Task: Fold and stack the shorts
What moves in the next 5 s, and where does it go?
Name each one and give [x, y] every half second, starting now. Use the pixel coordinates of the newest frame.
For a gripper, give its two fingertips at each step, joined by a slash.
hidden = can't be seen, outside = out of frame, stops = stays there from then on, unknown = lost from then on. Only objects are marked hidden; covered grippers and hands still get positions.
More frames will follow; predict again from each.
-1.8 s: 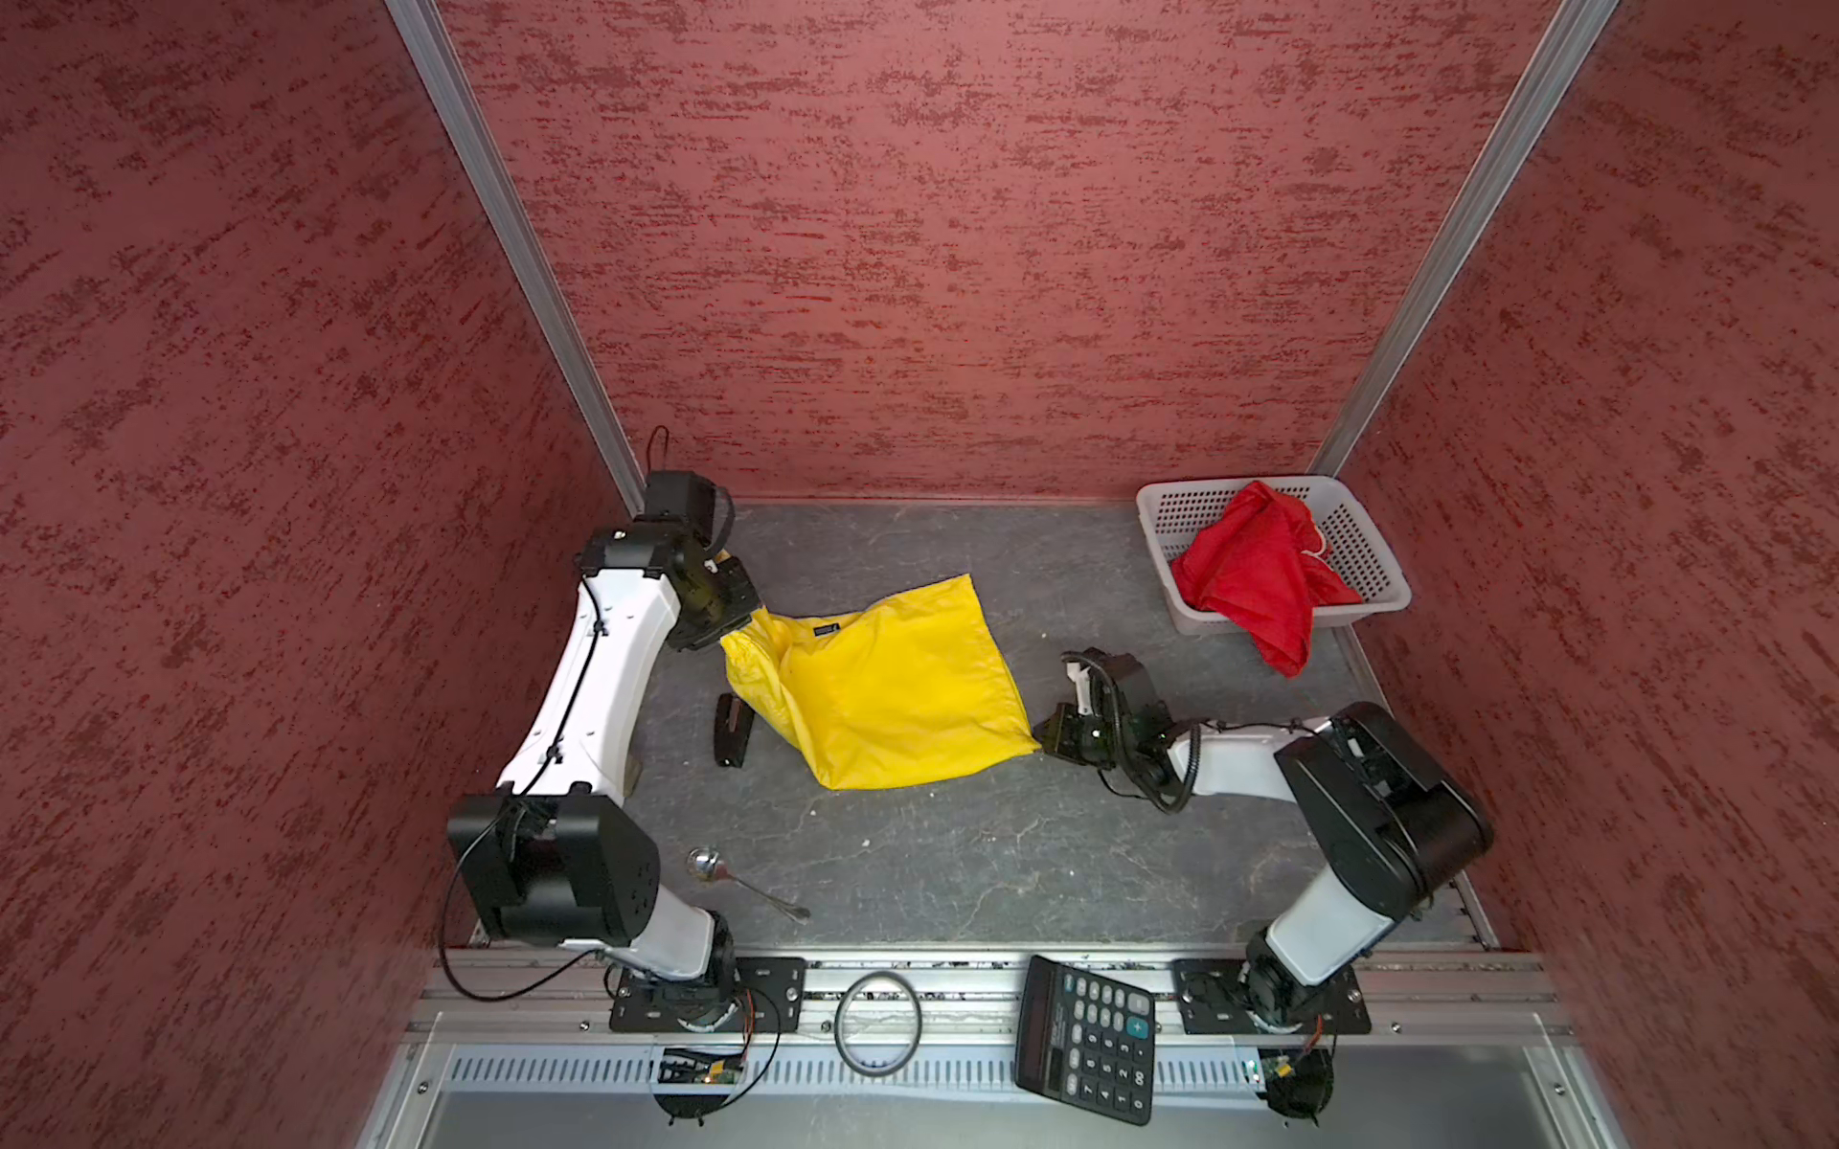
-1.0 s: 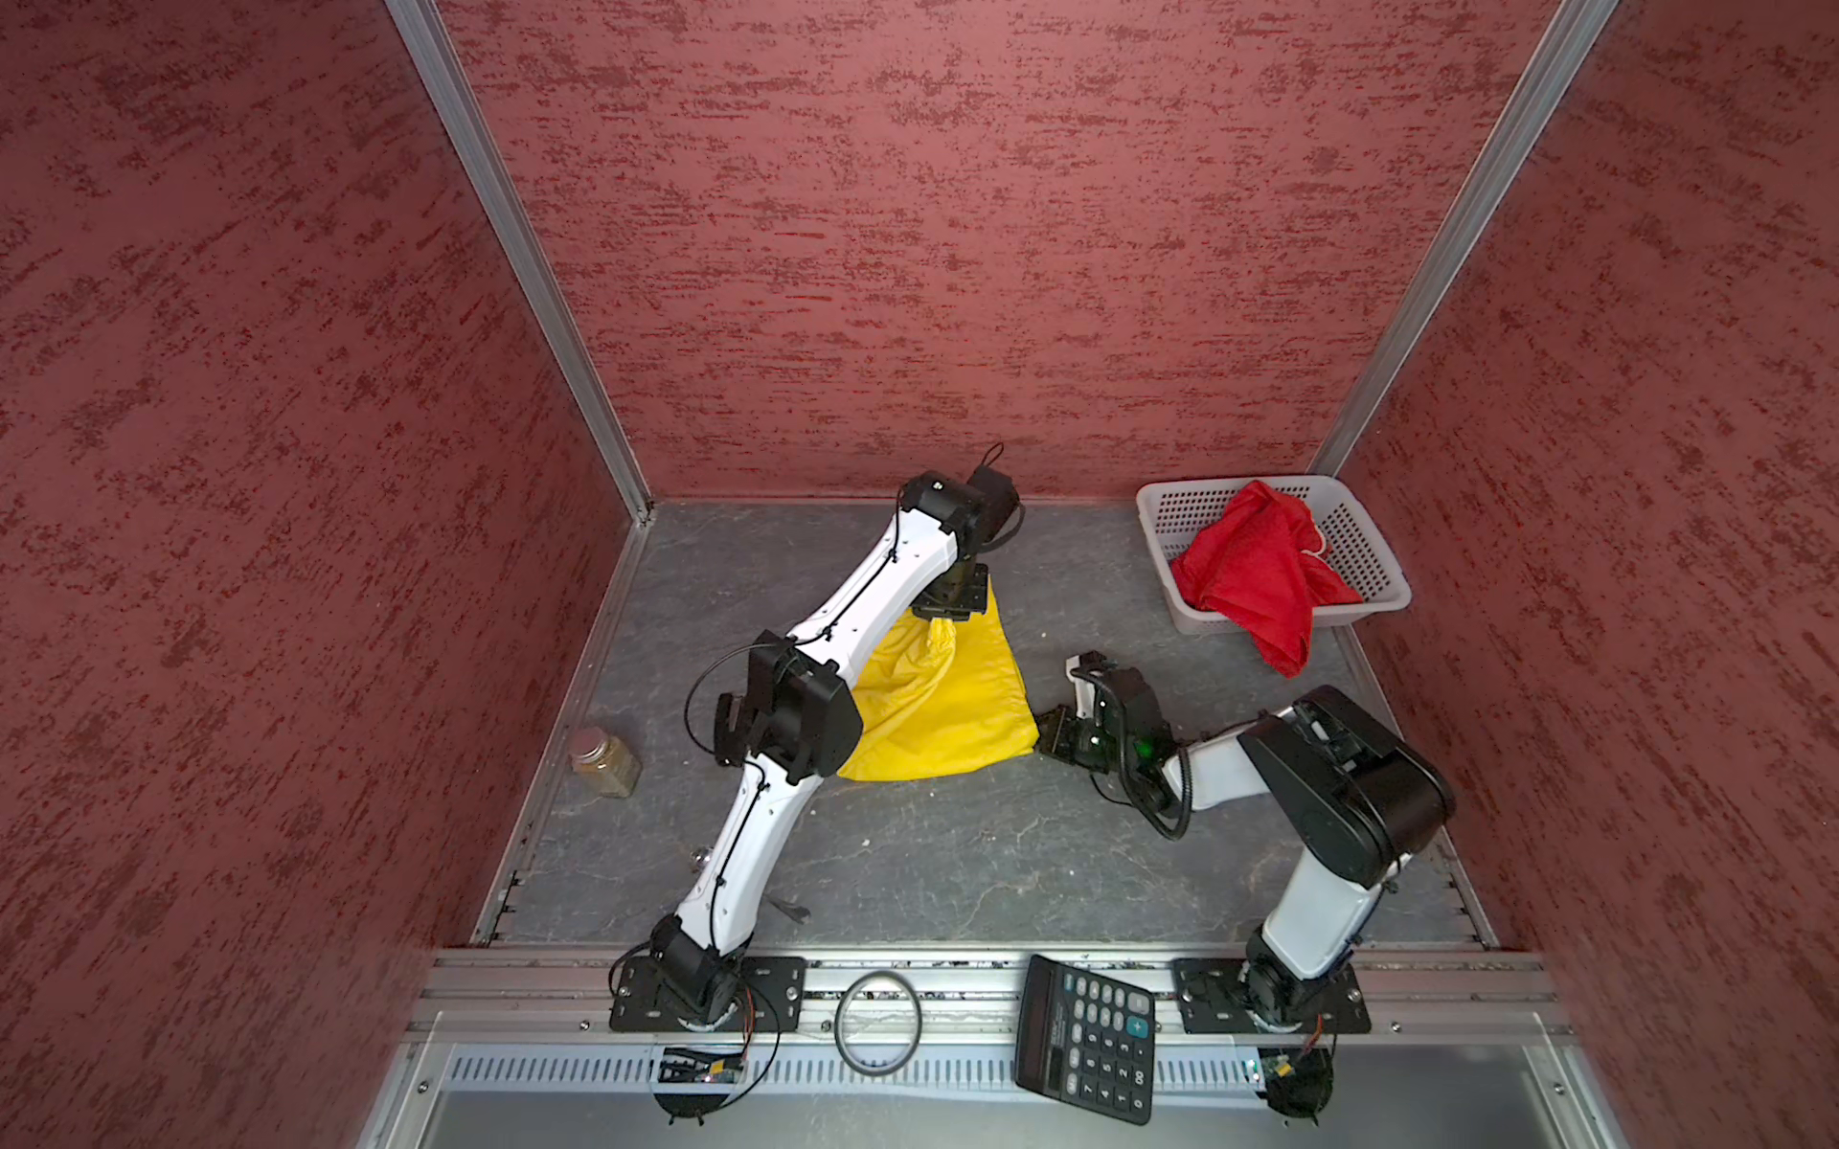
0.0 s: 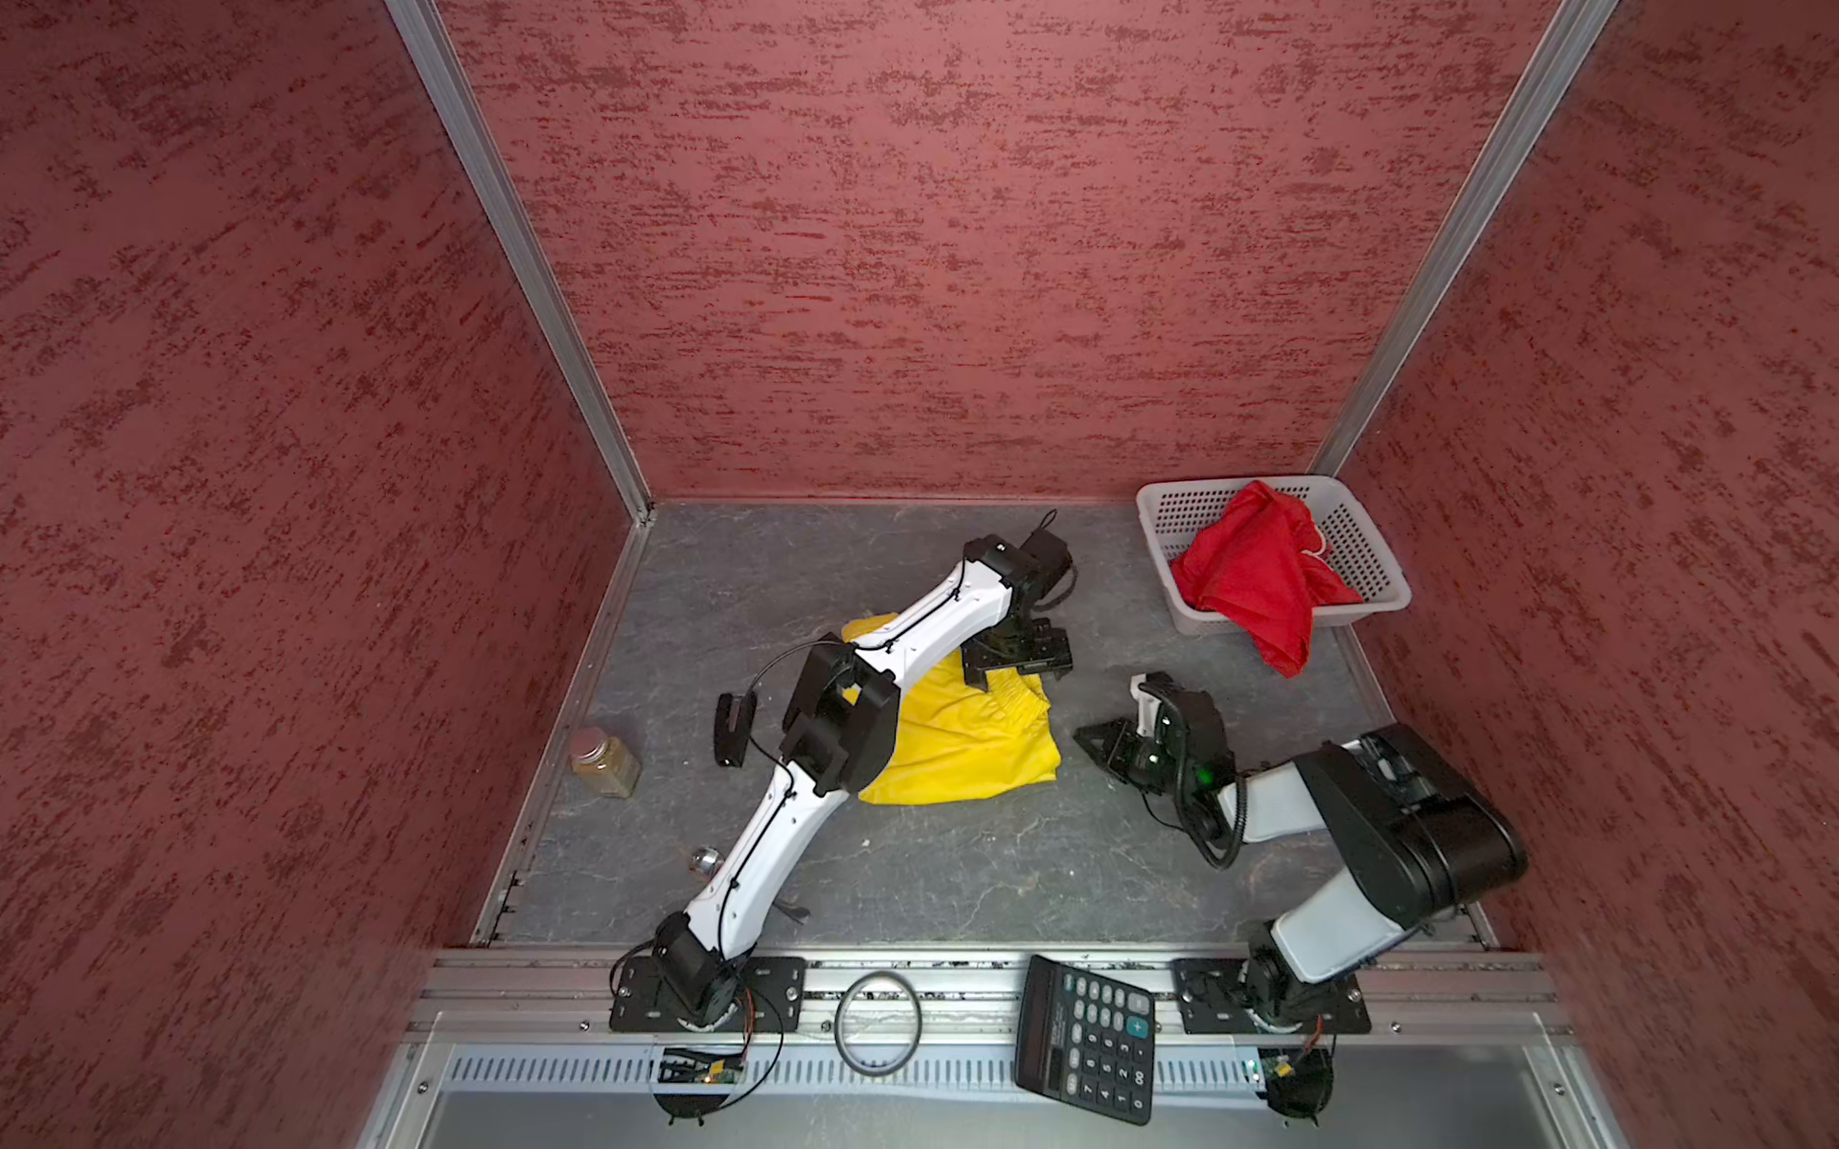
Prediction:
yellow shorts: [948, 715] [960, 704] [957, 698] [960, 698] [1001, 689] [1018, 688] stops
robot's left gripper: [992, 687]/[1057, 678] [942, 614]/[1007, 585] [806, 701]/[849, 664] [818, 691]/[852, 654] [875, 686]/[898, 660] [887, 693]/[907, 658] [908, 667]/[913, 651] [915, 656]/[918, 629] [916, 647]/[916, 646] [906, 631]/[906, 629] [916, 625]/[917, 624]
robot's right gripper: [1075, 735]/[1079, 738] [1058, 664]/[1083, 671] [888, 791]/[925, 754] [871, 803]/[888, 780] [956, 794]/[957, 794] [965, 795]/[965, 795] [971, 798]/[971, 798] [970, 798]/[971, 798] [973, 799]/[973, 799] [986, 805]/[986, 805] [991, 803]/[991, 803]

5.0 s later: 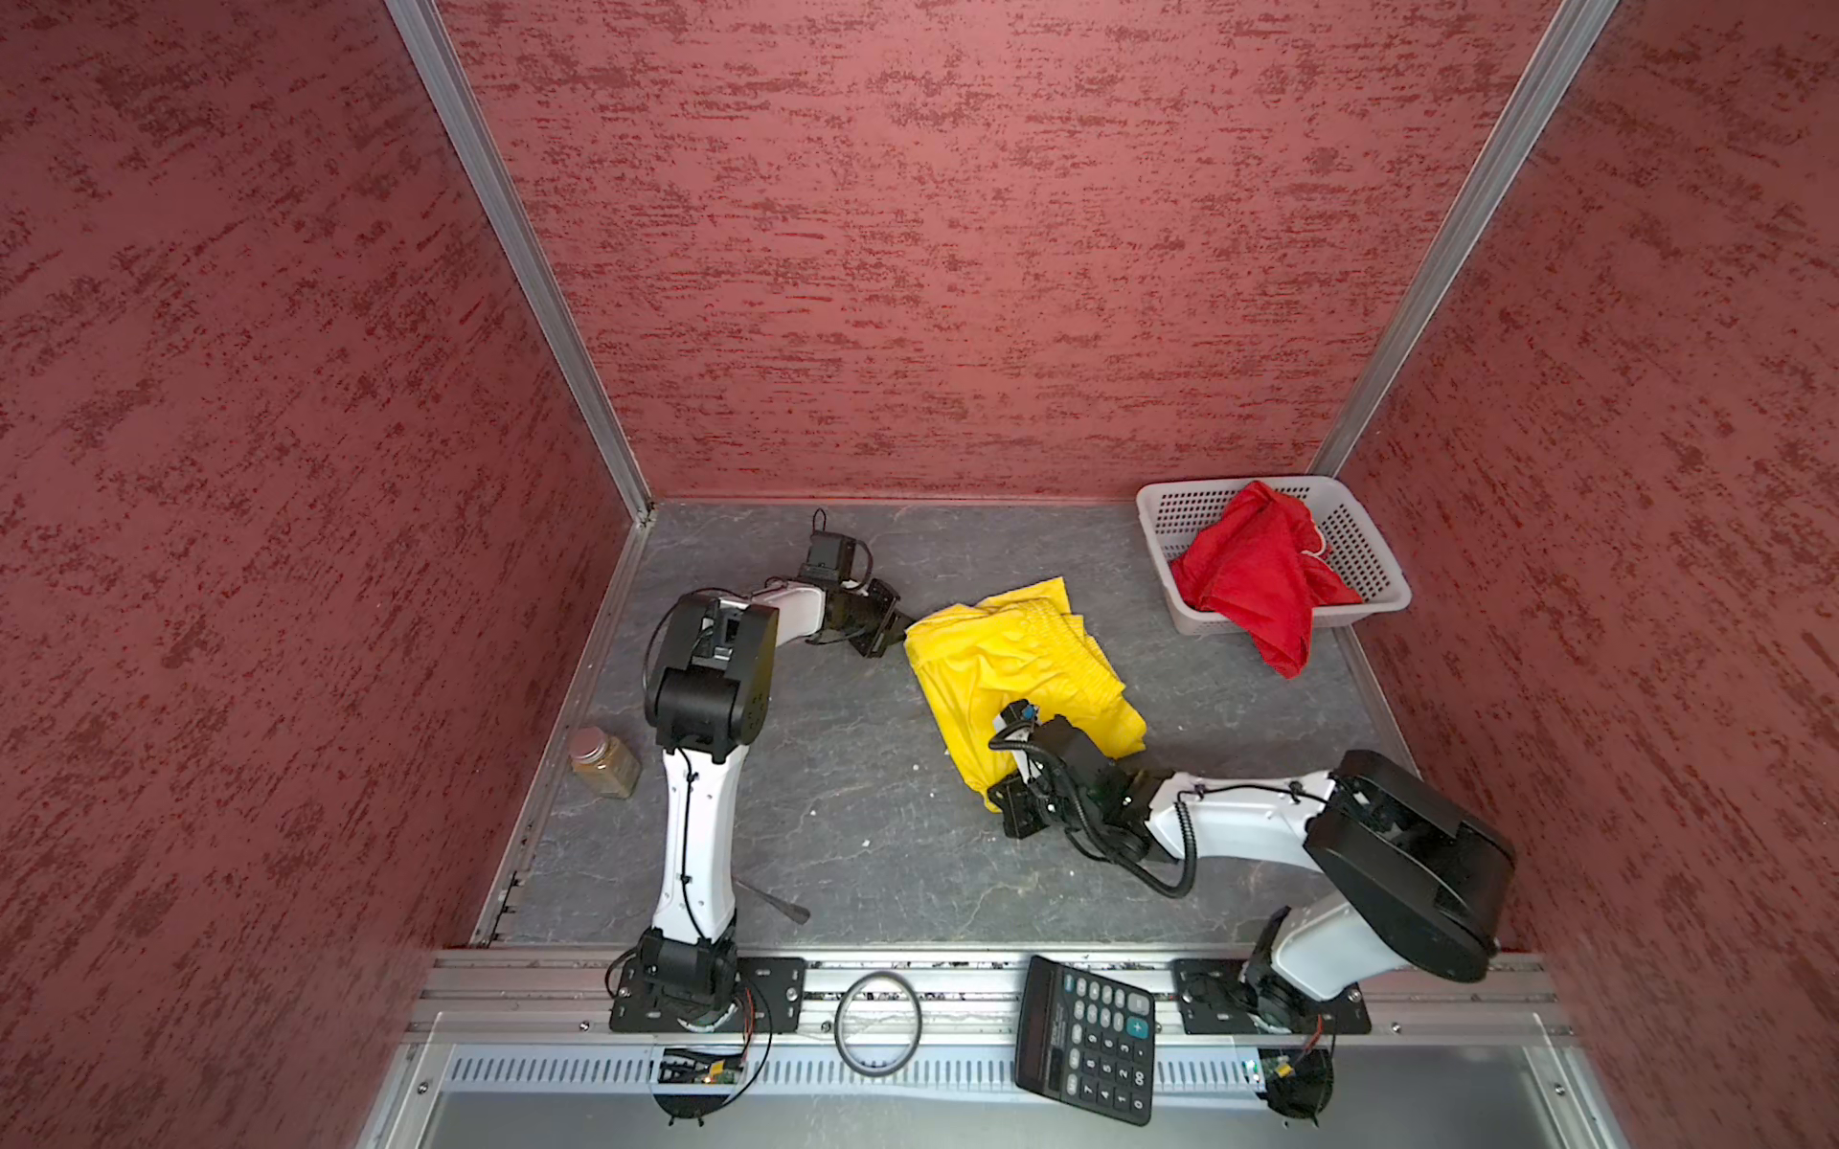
yellow shorts: [1023, 687] [1025, 699] [1027, 708] [1033, 712] stops
robot's left gripper: [916, 625]/[917, 624] [843, 589]/[856, 565] [903, 622]/[933, 590] [920, 664]/[932, 651] [923, 626]/[935, 616] [867, 609]/[891, 590] [887, 690]/[913, 670] [867, 722]/[892, 697] [863, 726]/[887, 699] [868, 720]/[890, 690] [881, 723]/[911, 683]
robot's right gripper: [991, 803]/[991, 803] [993, 827]/[994, 826] [994, 827]/[994, 826] [994, 828]/[994, 828] [1013, 833]/[1013, 833] [986, 803]/[1023, 787] [996, 779]/[1038, 756] [959, 798]/[1014, 762] [940, 750]/[996, 717] [944, 771]/[980, 749] [962, 757]/[965, 755]

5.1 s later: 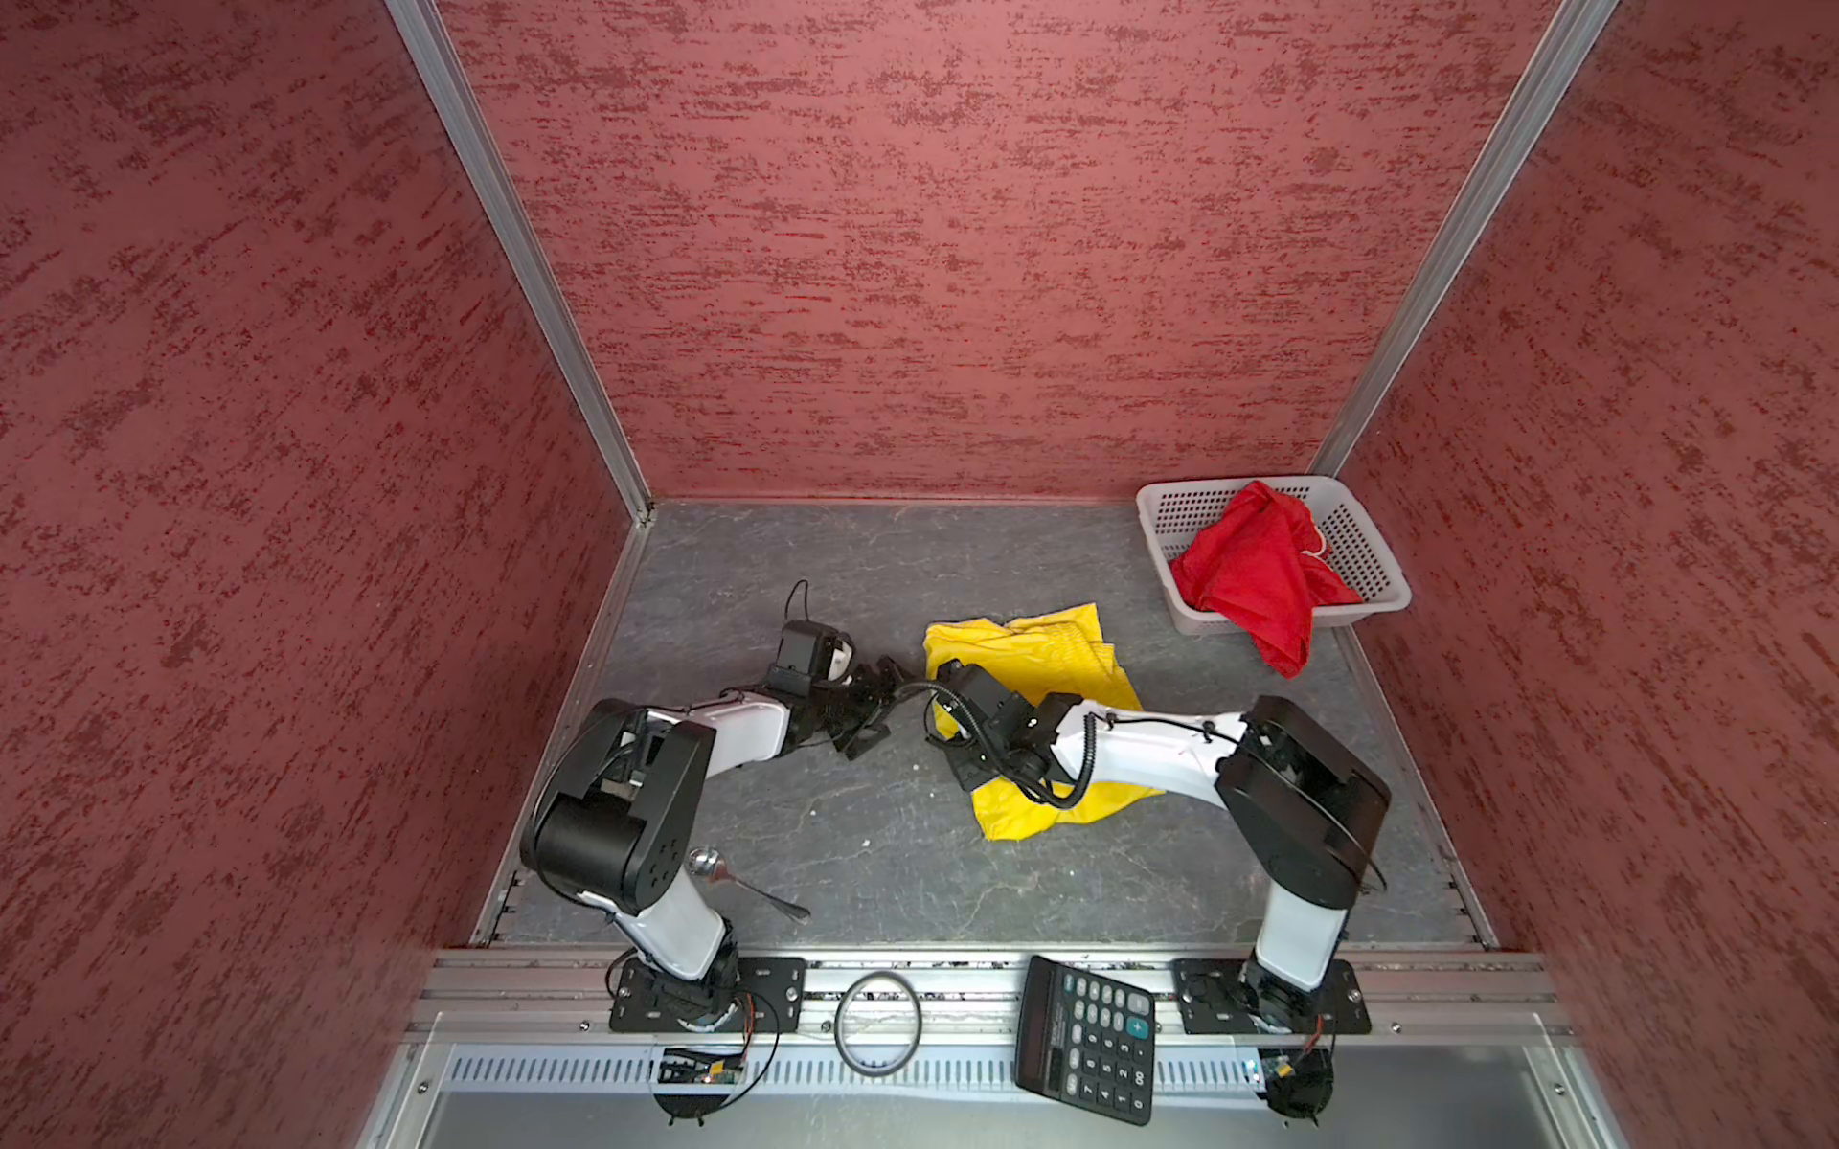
yellow shorts: [1043, 715] [1046, 715] [1031, 718] [927, 667] [849, 629] [790, 610] [748, 600] [728, 593] stops
robot's left gripper: [890, 732]/[925, 690] [942, 733]/[974, 692] [965, 708]/[968, 704] [873, 611]/[878, 606] [764, 600]/[771, 595] [749, 590]/[755, 584] [674, 583]/[682, 574] [644, 585]/[655, 574] [625, 589]/[654, 556] [675, 535]/[717, 496] [761, 622]/[812, 586]
robot's right gripper: [964, 751]/[967, 750] [967, 736]/[968, 735] [947, 763]/[975, 747] [1038, 723]/[1068, 717] [1044, 729]/[1068, 725] [1035, 728]/[1055, 726] [1027, 716]/[1045, 715] [1015, 704]/[1033, 704] [1011, 694]/[1050, 696] [1085, 581]/[1151, 585] [1276, 512]/[1344, 545]

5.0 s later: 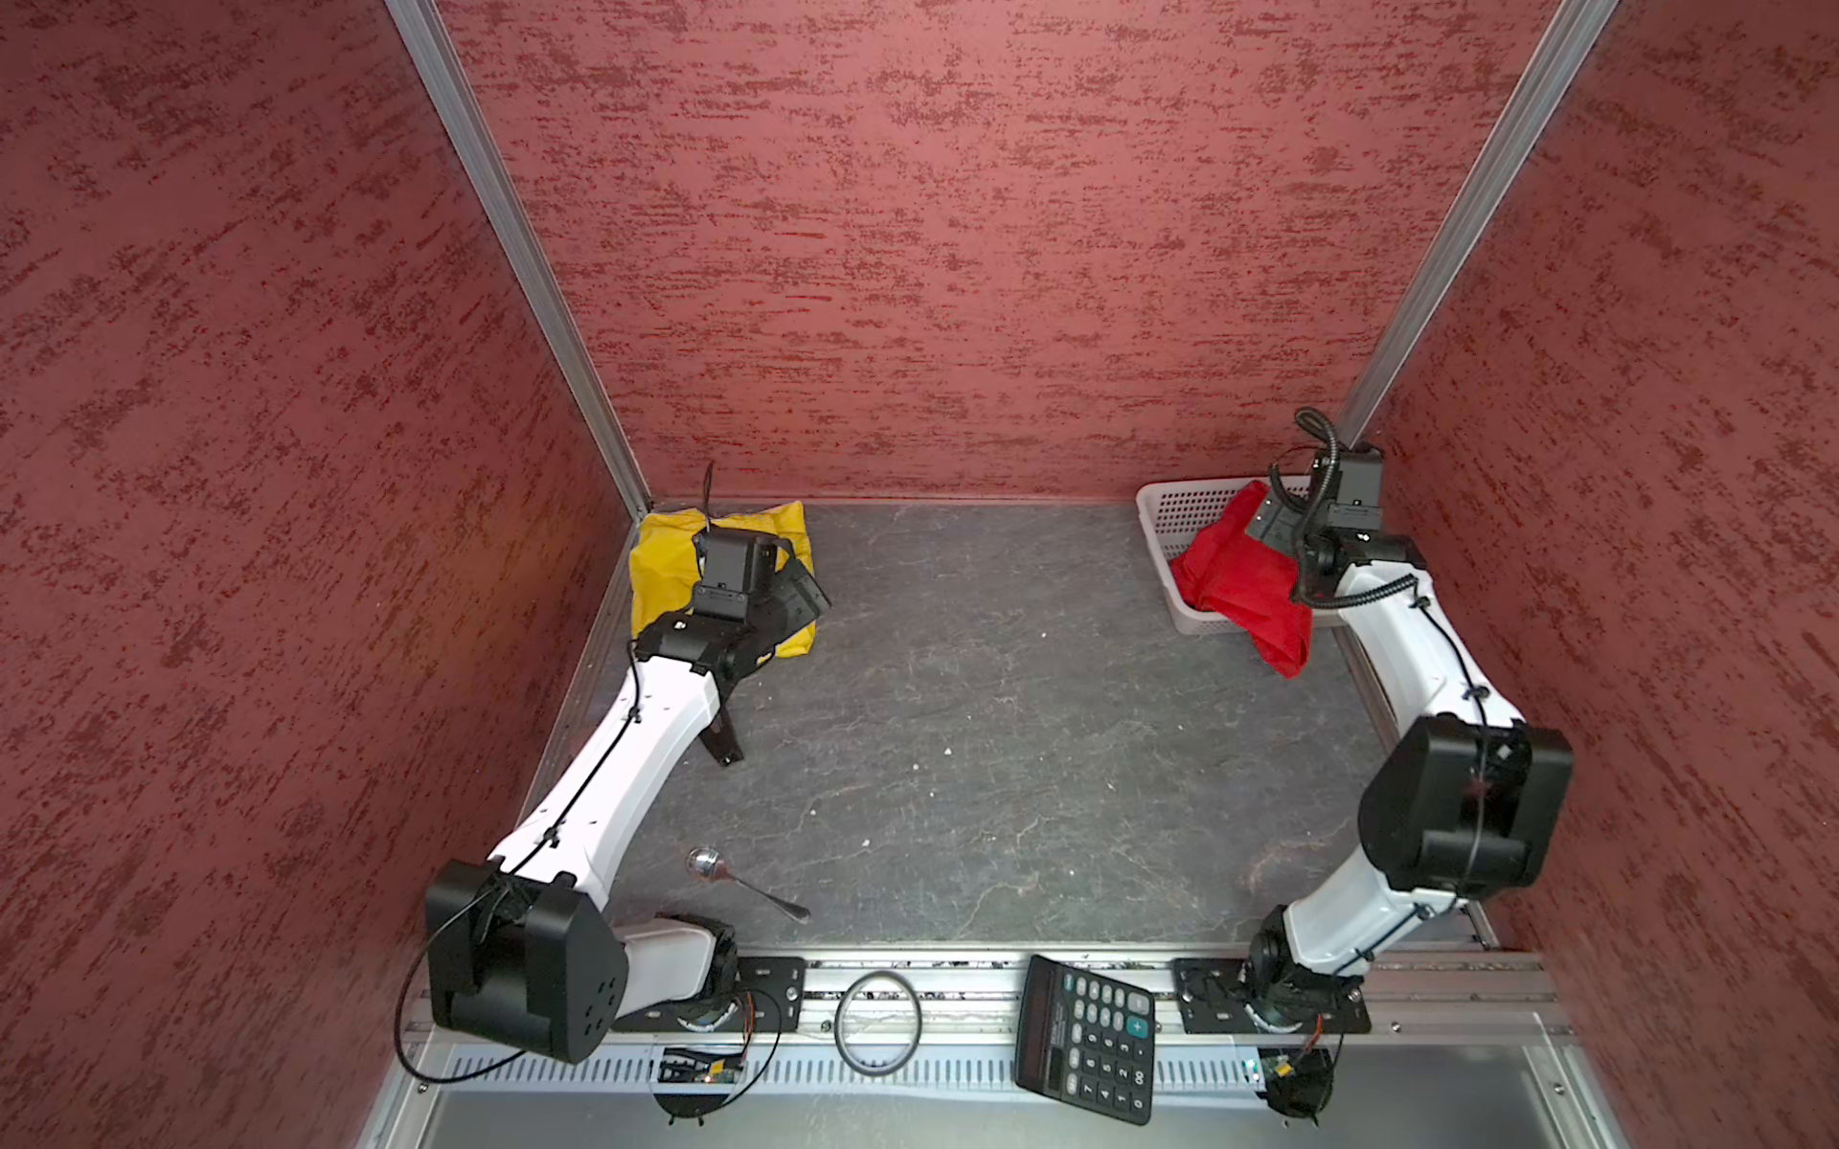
red shorts: [1256, 572] [1207, 526] [1159, 480] [1073, 619] [1034, 692] [1040, 667] [1053, 604] [1054, 611] [1054, 639] [1054, 667] [1030, 683]
robot's left gripper: [761, 622]/[812, 586] [804, 669]/[853, 637] [850, 663]/[901, 633] [831, 655]/[885, 620] [889, 684]/[943, 669] [930, 706]/[938, 704] [935, 583]/[936, 583] [924, 577]/[924, 577] [986, 574]/[986, 574] [904, 559]/[936, 532] [825, 588]/[865, 548]
robot's right gripper: [1276, 512]/[1344, 545] [1265, 559]/[1267, 560] [1211, 343]/[1211, 343] [1129, 609]/[1169, 616] [1107, 663]/[1170, 675] [1081, 743]/[1088, 744] [1124, 581]/[1126, 581] [1200, 529]/[1201, 529] [1232, 477]/[1234, 478] [1085, 539]/[1087, 539] [917, 679]/[976, 651]

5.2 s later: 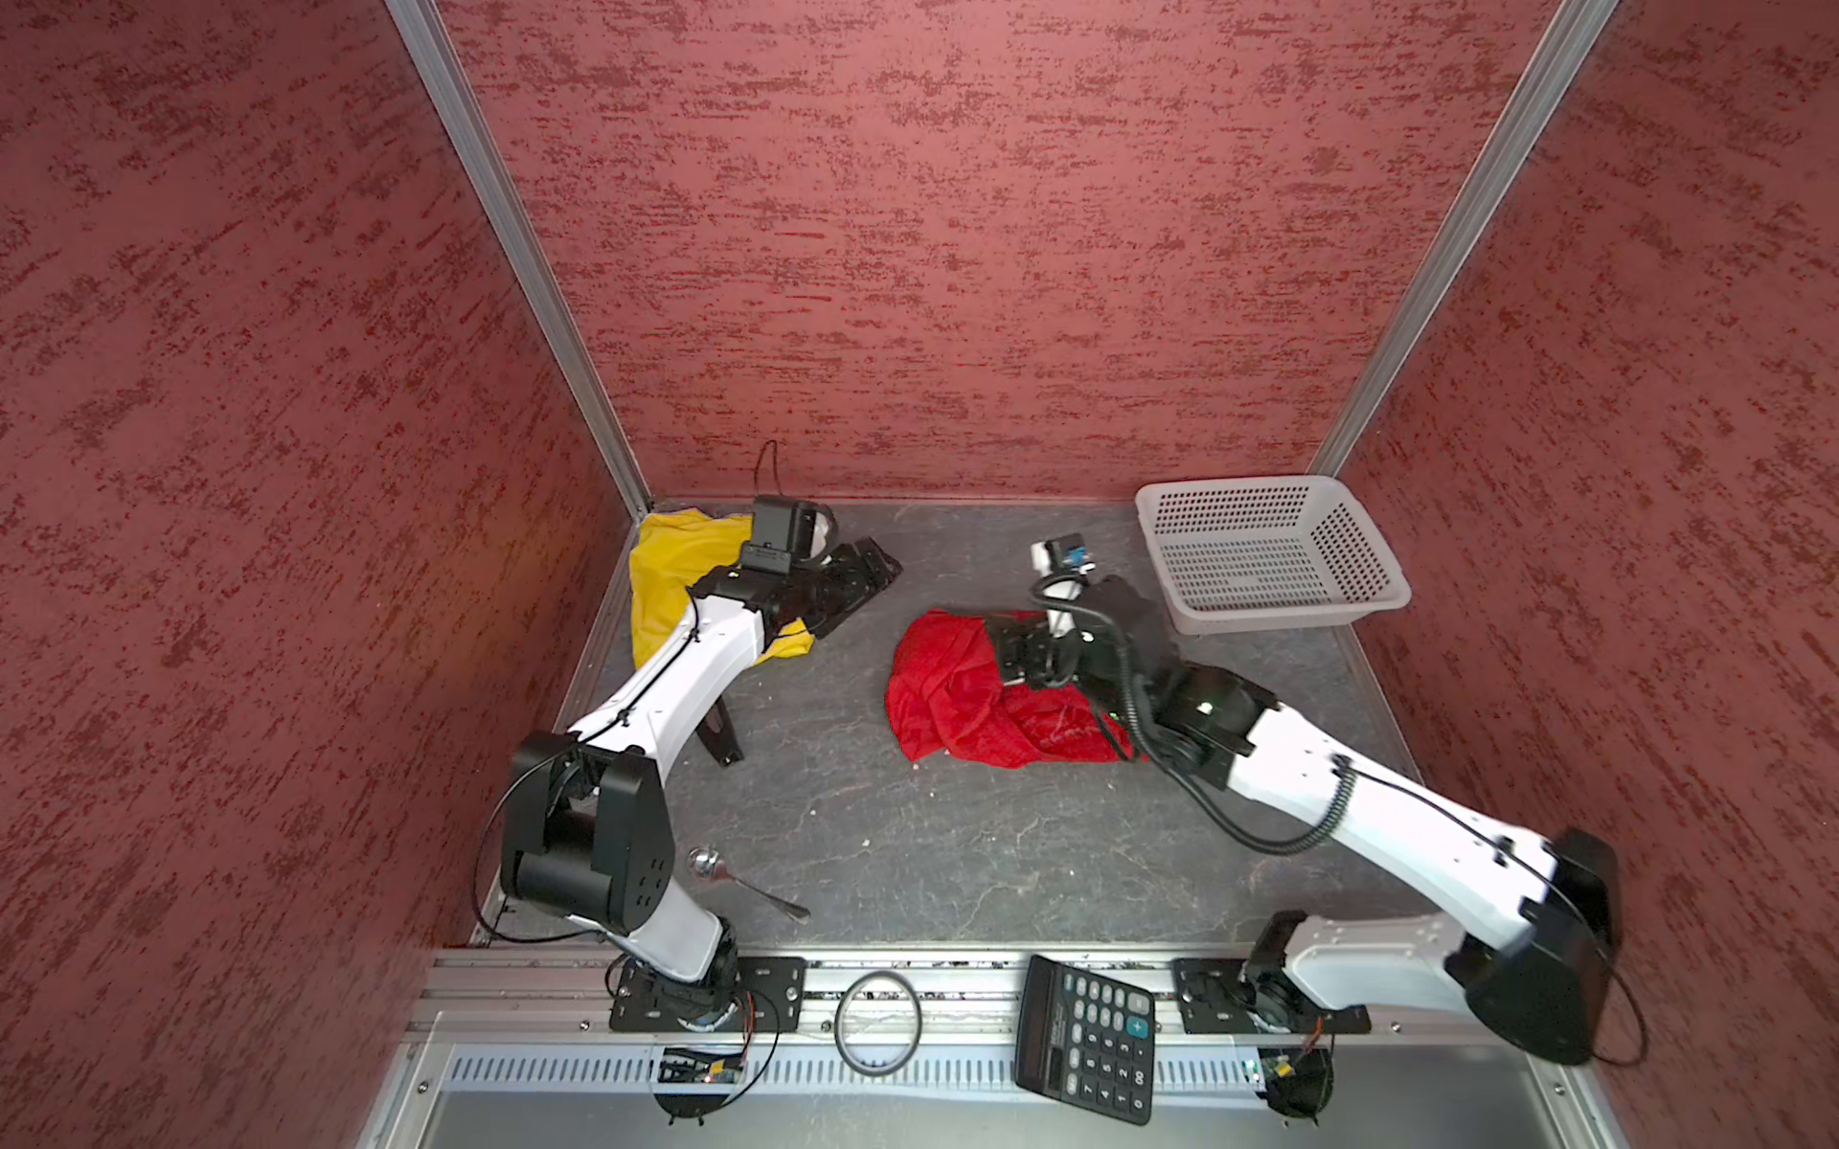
red shorts: [1014, 687] [1014, 687] [1038, 683] [1061, 680] [1066, 684] [1055, 697] stops
robot's left gripper: [857, 604]/[901, 569] [966, 613]/[1018, 610] [963, 666]/[1018, 667] [963, 645]/[1015, 646] [1003, 610]/[1061, 620] [998, 682]/[1043, 697] [1012, 703]/[1019, 704] [1003, 641]/[1056, 635] [1082, 593]/[1135, 592] [1035, 622]/[1094, 633] [1082, 590]/[1126, 602]
robot's right gripper: [989, 620]/[1055, 600] [1088, 709]/[1138, 705] [1104, 724]/[1127, 724] [1128, 600]/[1128, 600] [1156, 566]/[1157, 566] [1159, 562]/[1159, 562] [1164, 562]/[1164, 562] [1151, 565]/[1152, 565] [1100, 576]/[1100, 576] [1103, 553]/[1104, 553] [1082, 552]/[1083, 552]

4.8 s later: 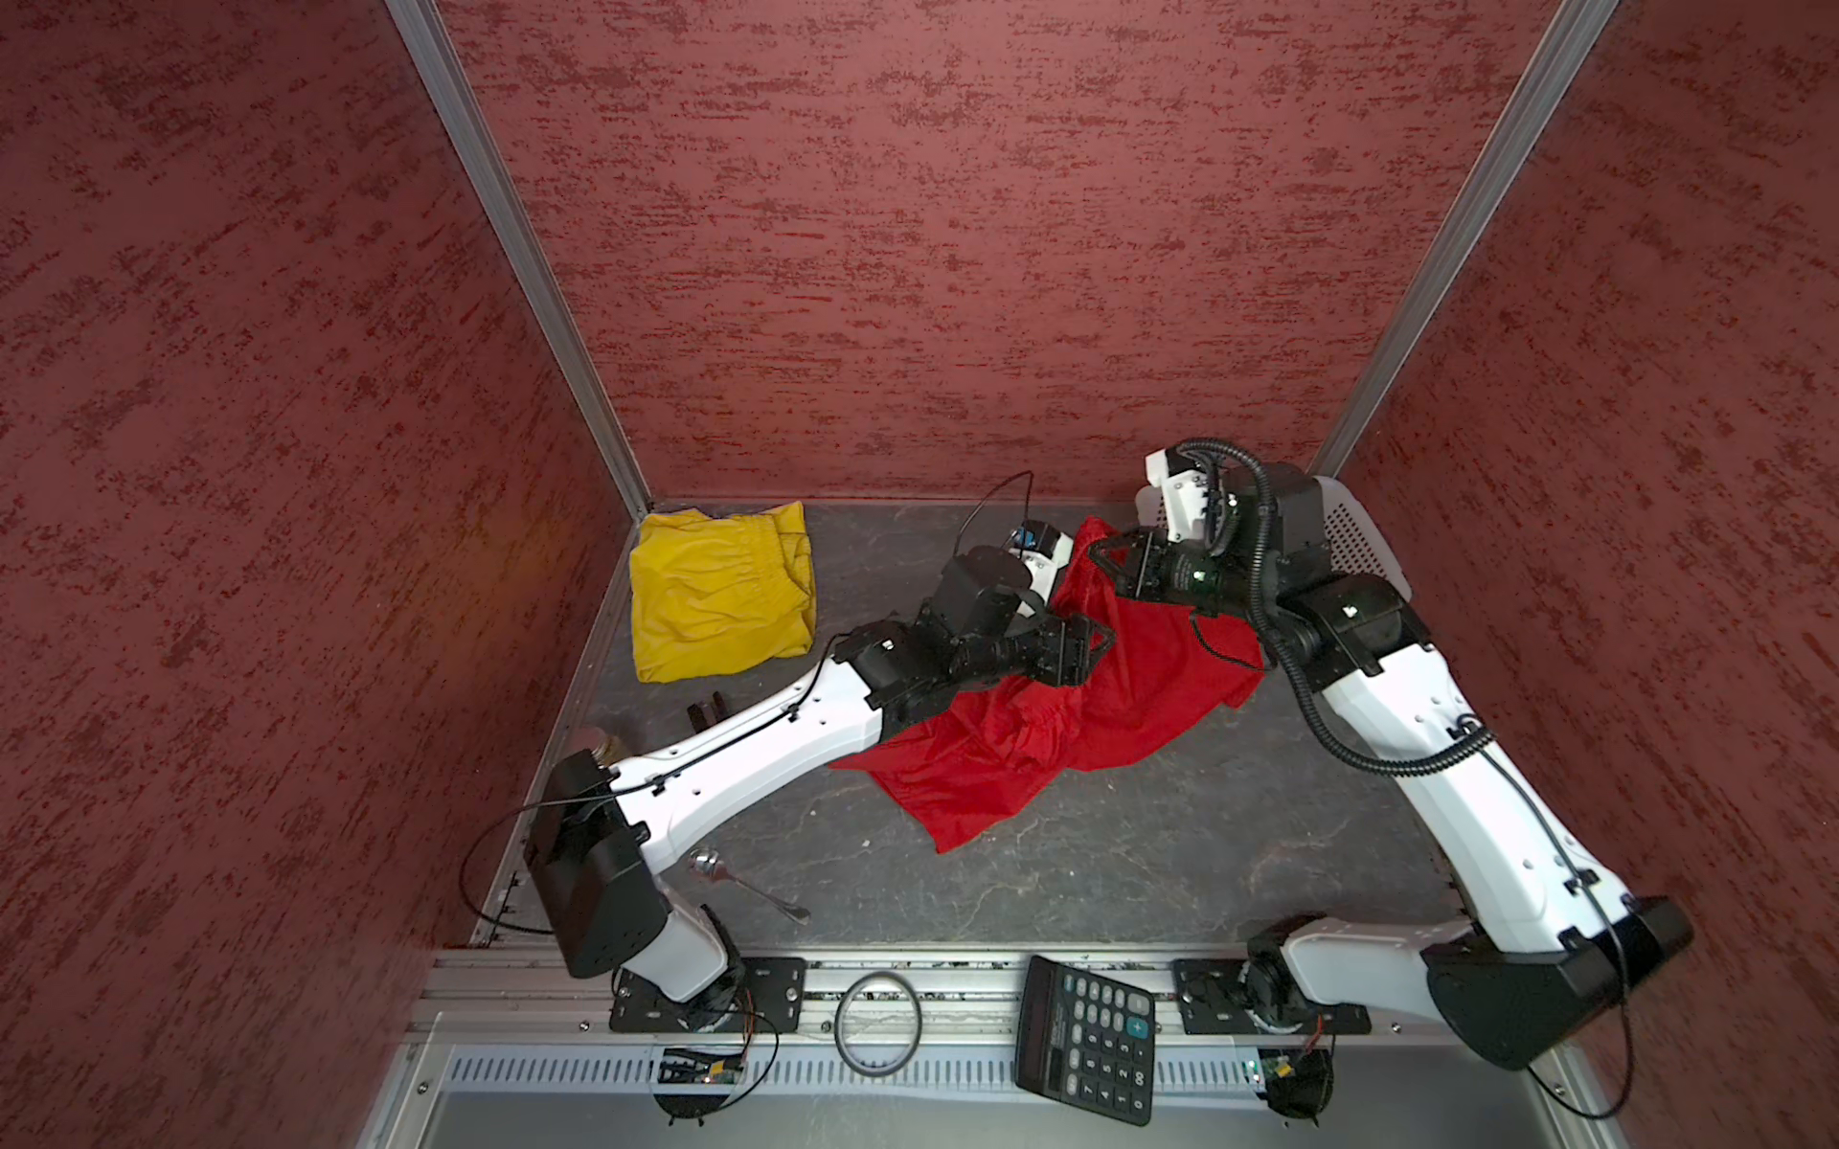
red shorts: [1049, 701] [1046, 704] [1023, 710] [1025, 740] [1022, 753] [1017, 753] [979, 679] [913, 590] [929, 694] [939, 726] [940, 729]
robot's left gripper: [1064, 621]/[1111, 635] [1088, 583]/[1090, 584] [1000, 683]/[1001, 683] [956, 797]/[957, 797] [895, 822]/[939, 809] [904, 774]/[955, 750] [947, 537]/[948, 537] [998, 390]/[999, 389] [948, 799]/[949, 798] [914, 856]/[946, 841] [968, 823]/[994, 809]
robot's right gripper: [1091, 549]/[1091, 549] [1080, 549]/[1085, 550] [1126, 558]/[1172, 567] [1120, 686]/[1141, 692] [1127, 692]/[1148, 699] [1130, 693]/[1151, 699] [1135, 685]/[1154, 692] [1175, 635]/[1193, 641] [1170, 627]/[1188, 634] [1123, 646]/[1145, 655] [1115, 664]/[1137, 673]

